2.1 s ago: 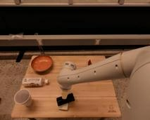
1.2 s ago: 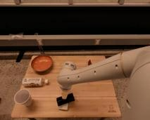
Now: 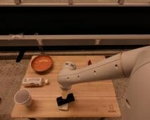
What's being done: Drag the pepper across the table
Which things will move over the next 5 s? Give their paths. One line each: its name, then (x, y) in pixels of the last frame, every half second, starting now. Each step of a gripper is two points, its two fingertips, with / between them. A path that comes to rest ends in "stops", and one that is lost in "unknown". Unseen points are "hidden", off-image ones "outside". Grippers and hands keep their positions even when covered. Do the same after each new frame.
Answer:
robot's right gripper: (63, 98)/(65, 81) (68, 93)/(71, 77) (79, 83)/(85, 72) (87, 79)/(97, 71) (87, 75)/(98, 69) (86, 75)/(97, 71) (90, 73)/(93, 72) (91, 72)/(92, 71) (90, 72)/(93, 71) (88, 71)/(98, 67) (88, 69)/(100, 64)

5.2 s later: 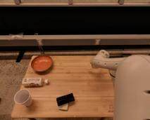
dark red pepper: hidden hidden (92, 61) (92, 61) (92, 61) (92, 61) (93, 61) (94, 63) (94, 67) (97, 75) (100, 83)
robot's right gripper: (88, 69)/(100, 64) (88, 68)/(100, 64) (85, 65)/(97, 61) (84, 64)/(96, 60) (86, 64)/(97, 61) (90, 63)/(94, 62) (92, 63)/(94, 63) (94, 67)/(96, 67) (95, 72)/(97, 71) (97, 78)/(99, 77) (103, 87)/(104, 86)

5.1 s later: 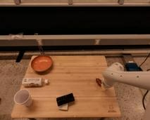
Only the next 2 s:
dark red pepper: (101, 84) (101, 93) (101, 102) (104, 104) (105, 105)
robot's right gripper: (104, 89)/(106, 88) (103, 102)/(109, 96) (103, 115)/(111, 101) (100, 114)/(108, 99) (97, 109)/(104, 94)

